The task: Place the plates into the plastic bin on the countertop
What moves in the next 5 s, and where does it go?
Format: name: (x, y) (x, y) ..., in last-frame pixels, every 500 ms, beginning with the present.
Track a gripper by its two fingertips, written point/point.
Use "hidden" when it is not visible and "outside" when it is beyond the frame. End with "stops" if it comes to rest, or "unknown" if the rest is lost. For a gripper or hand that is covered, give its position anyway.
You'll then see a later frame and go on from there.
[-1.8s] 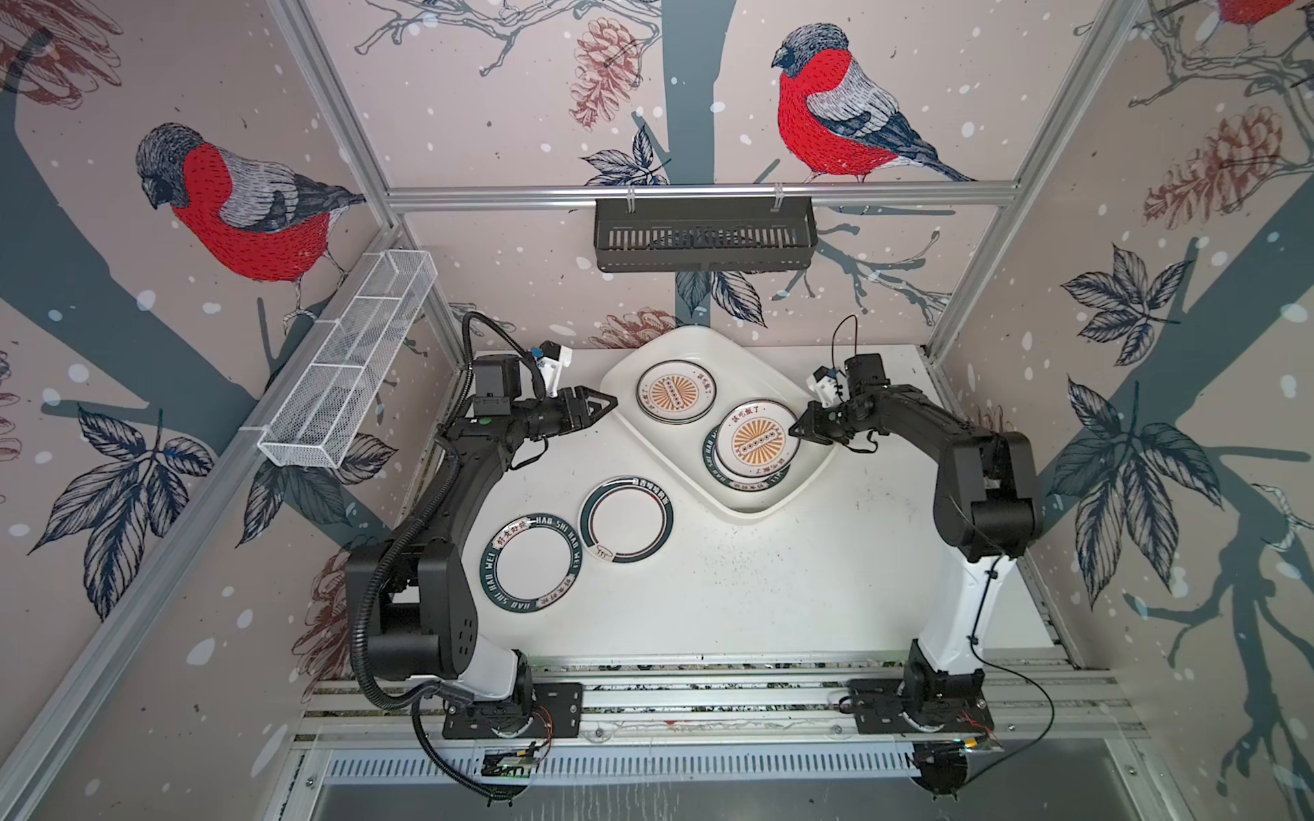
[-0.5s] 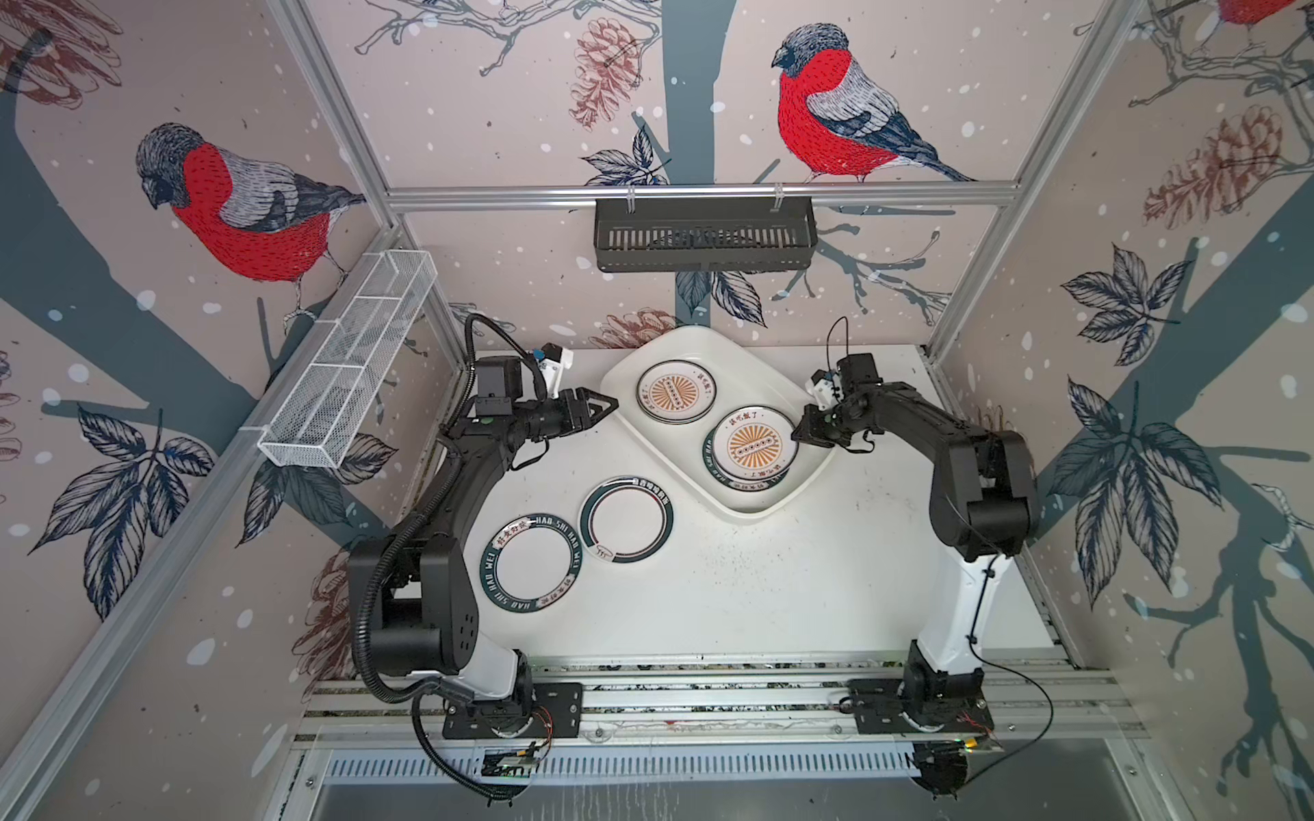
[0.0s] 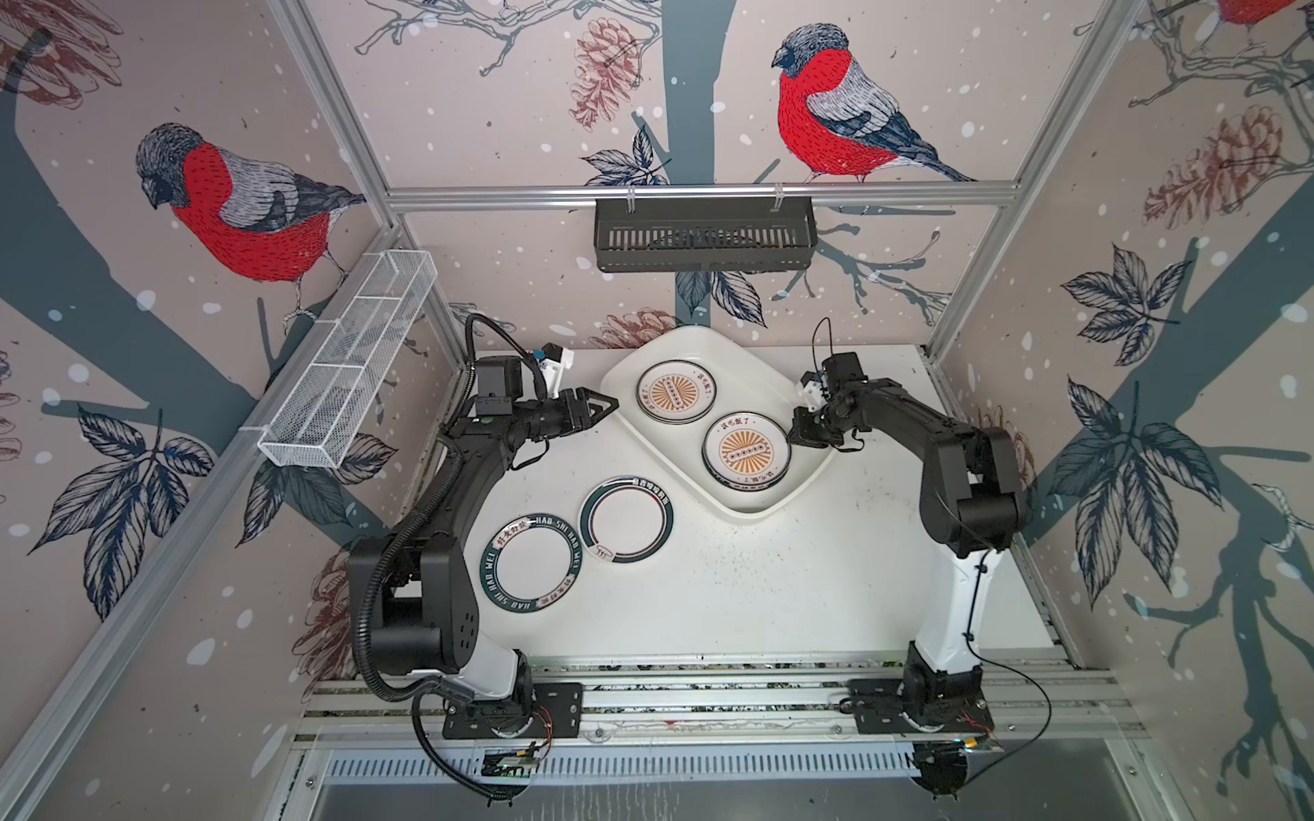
robot's left gripper: (603, 408)/(617, 403) (603, 405)/(618, 400) (594, 398)/(614, 396) (583, 396)/(603, 394) (582, 400)/(602, 398) (584, 400)/(604, 397) (570, 416)/(595, 417) (569, 469)/(592, 474) (575, 495)/(590, 499) (586, 505)/(597, 509) (592, 508)/(601, 511)
robot's right gripper: (786, 436)/(790, 437) (783, 425)/(791, 426) (772, 416)/(777, 416) (777, 414)/(783, 414) (779, 422)/(784, 422) (777, 417)/(785, 417) (780, 400)/(792, 402) (758, 451)/(769, 449) (753, 476)/(762, 473) stops

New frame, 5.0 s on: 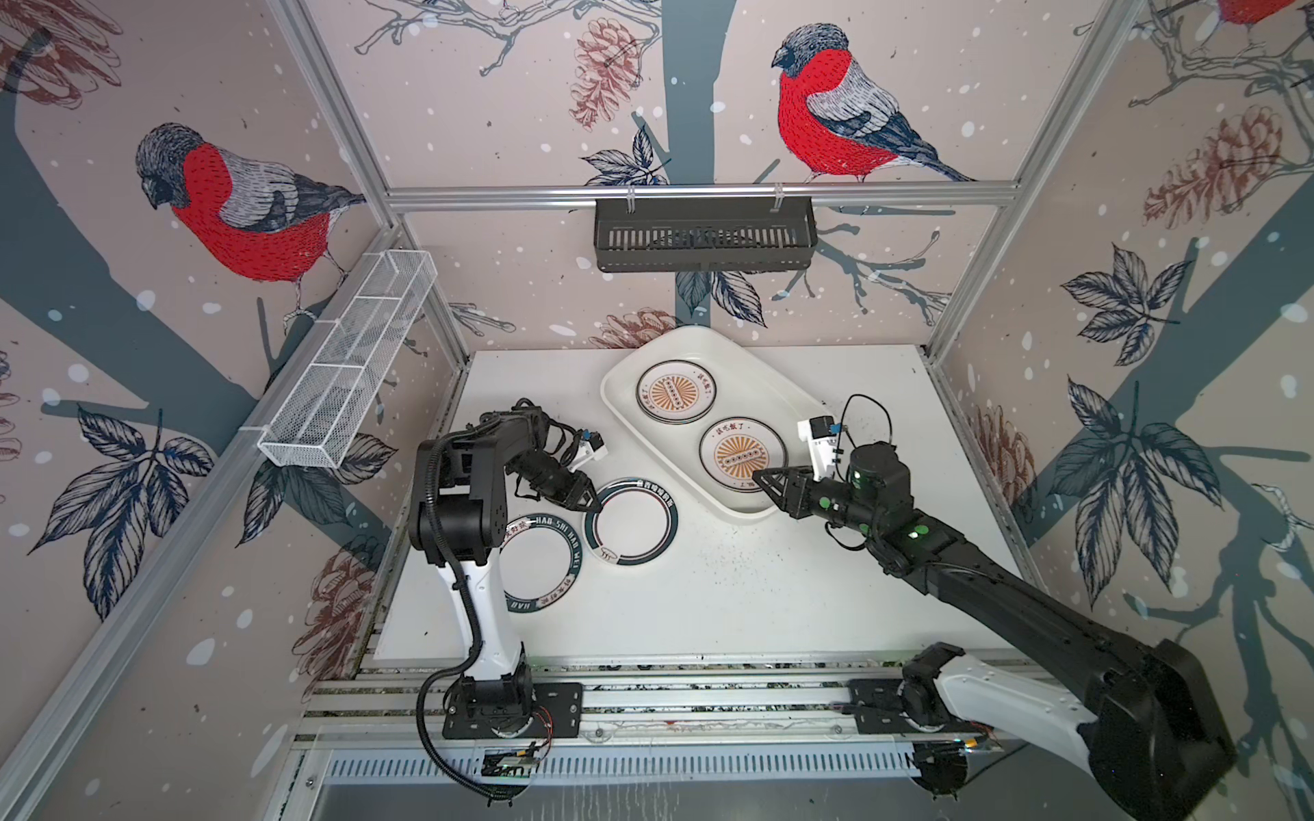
plate with green and red rim: (630, 521) (634, 523) (637, 530) (634, 527) (630, 523) (626, 517) (620, 513) (618, 509) (618, 503) stops
robot's left gripper: (592, 508)/(601, 511) (596, 509)/(602, 511) (600, 509)/(603, 510) (600, 505)/(602, 505) (599, 496)/(600, 497) (596, 488)/(597, 489) (593, 483)/(595, 483) (591, 476)/(593, 477) (591, 468)/(592, 469) stops
robot's right gripper: (754, 473)/(762, 472) (754, 474)/(761, 473) (753, 473)/(760, 472) (753, 471)/(761, 471) (751, 468)/(759, 468) (748, 467)/(755, 466) (739, 464)/(749, 463) (735, 464)/(745, 463) (716, 469)/(726, 466) (685, 482)/(696, 479) (672, 484)/(684, 481)

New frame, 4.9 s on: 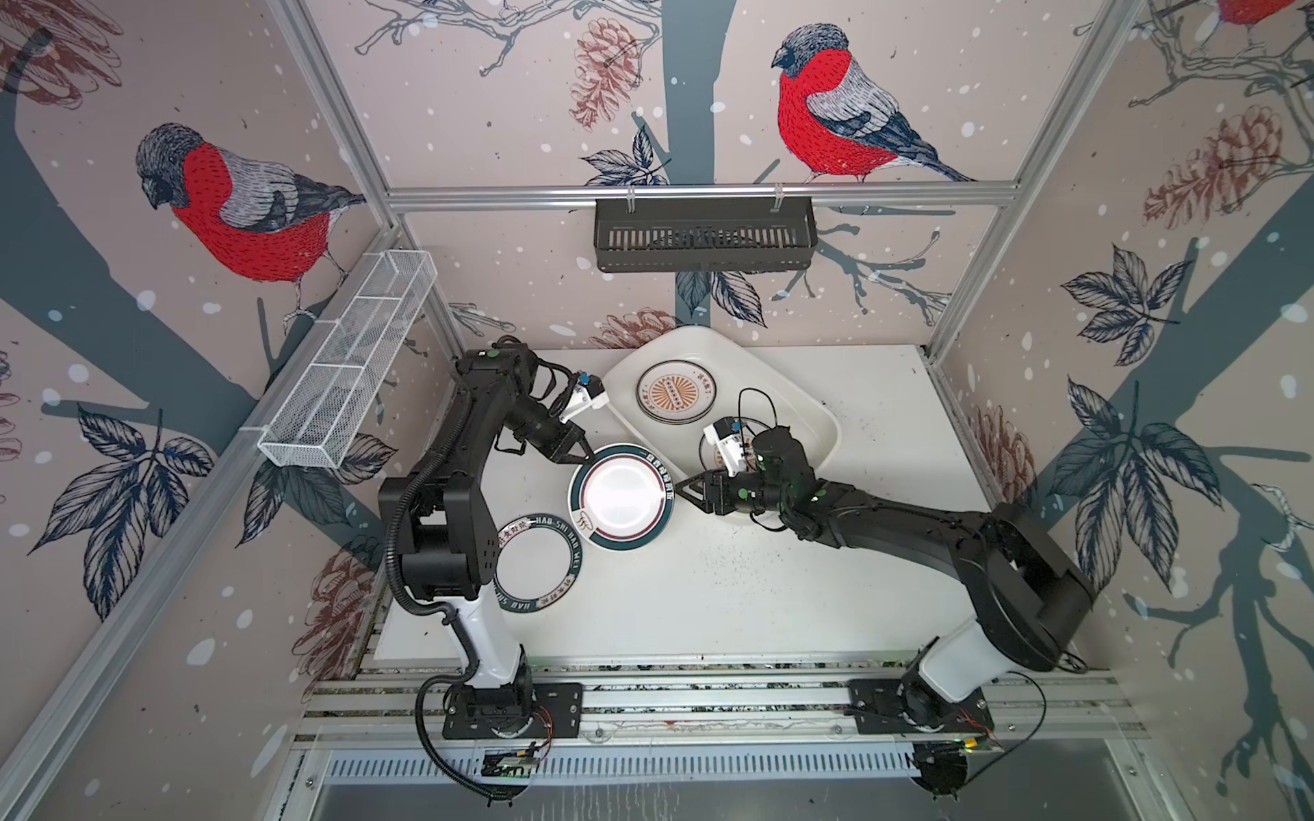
plate with green and red rim: (620, 497) (625, 492) (629, 487) (630, 486) (637, 480) (693, 437) (746, 419) (757, 423) (758, 428) stops
robot's left gripper: (593, 461)/(594, 462) (597, 454)/(598, 455) (601, 450)/(602, 451) (602, 448)/(603, 449) (599, 441)/(611, 453) (600, 398)/(619, 411) (643, 389)/(662, 404) (653, 391)/(671, 407) stops
robot's right gripper: (675, 485)/(687, 481) (665, 482)/(676, 479) (666, 480)/(671, 479) (668, 479)/(669, 479) (671, 476)/(672, 476) (725, 437)/(726, 437) (784, 421)/(785, 421) stops

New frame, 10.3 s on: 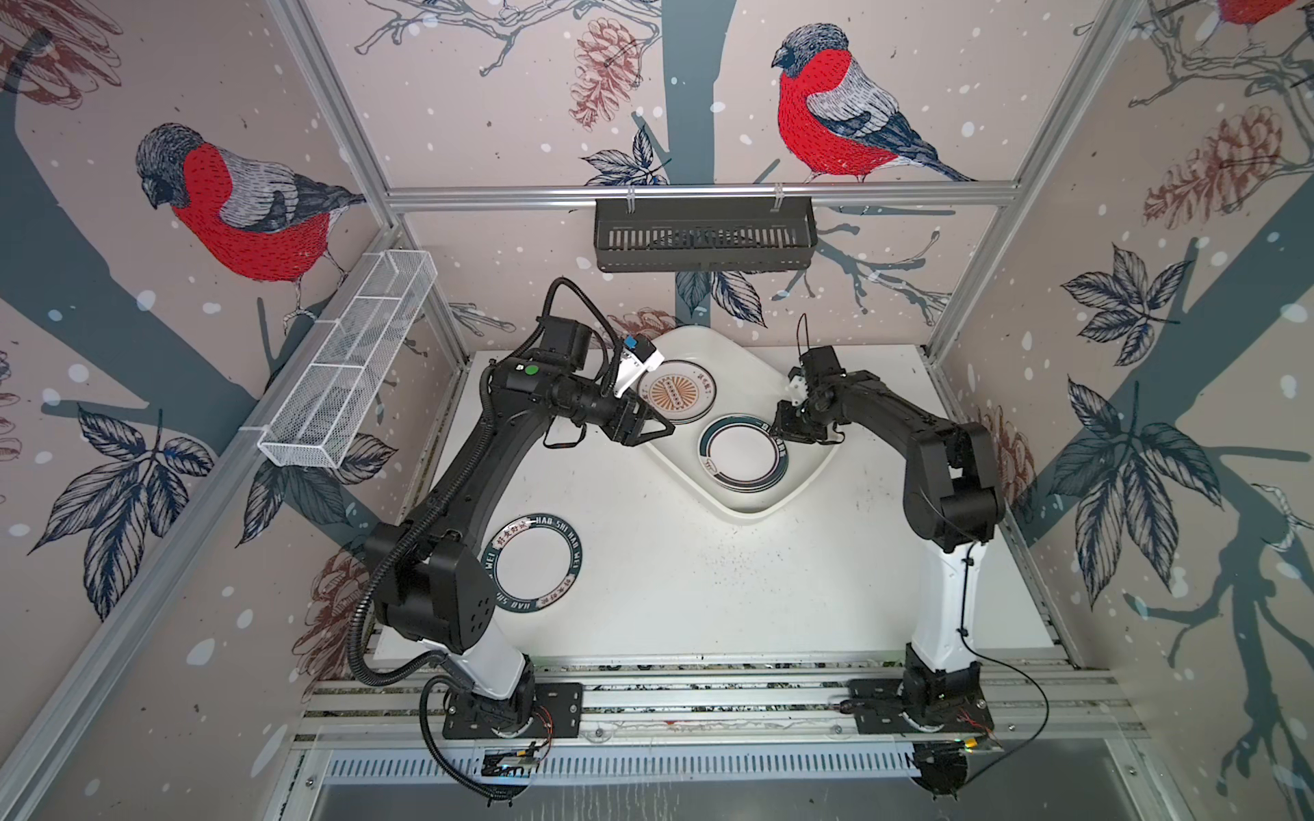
plate with lettered green rim: (532, 562) (532, 562) (532, 562) (532, 562) (532, 562) (534, 560) (539, 557) (555, 543) (579, 525) (598, 510) (599, 509)
robot's left gripper: (655, 414)/(672, 429) (616, 414)/(640, 432) (569, 481)/(594, 499) (499, 523)/(524, 548) (466, 558)/(488, 587) (462, 579)/(481, 607) (469, 575)/(486, 598) (490, 559)/(505, 582) (521, 543)/(535, 566) (550, 529)/(563, 552) (539, 516)/(556, 538)

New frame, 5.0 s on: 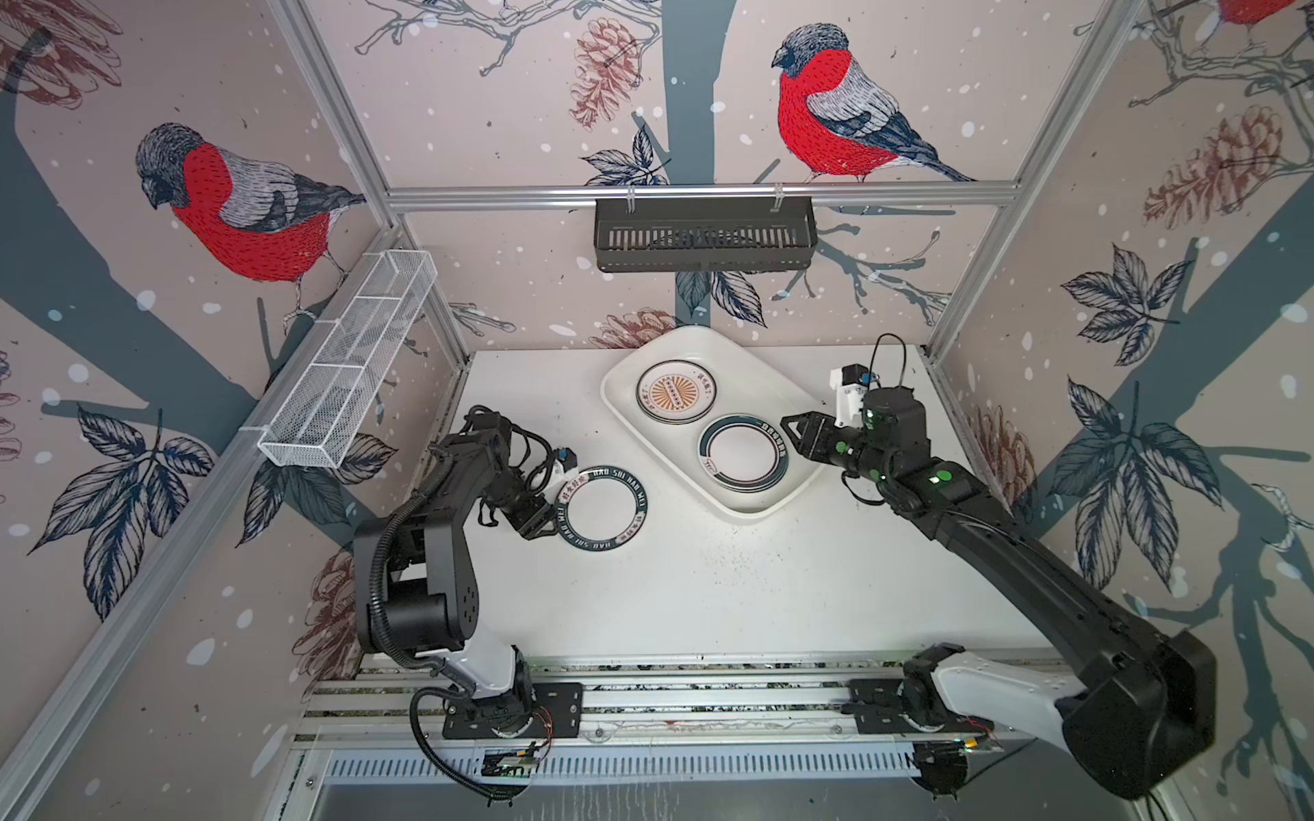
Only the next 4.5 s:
robot's left gripper: (540, 511)/(557, 533) (555, 486)/(581, 500) (548, 491)/(577, 499) (551, 497)/(572, 500) (559, 500)/(574, 502) (567, 499)/(574, 500) (573, 498)/(574, 498) (571, 499)/(577, 499) (580, 504)/(584, 505) (586, 504)/(587, 504)
robot's right gripper: (783, 420)/(796, 424) (768, 424)/(780, 427) (747, 444)/(758, 445) (744, 444)/(756, 445) (739, 447)/(749, 447) stops

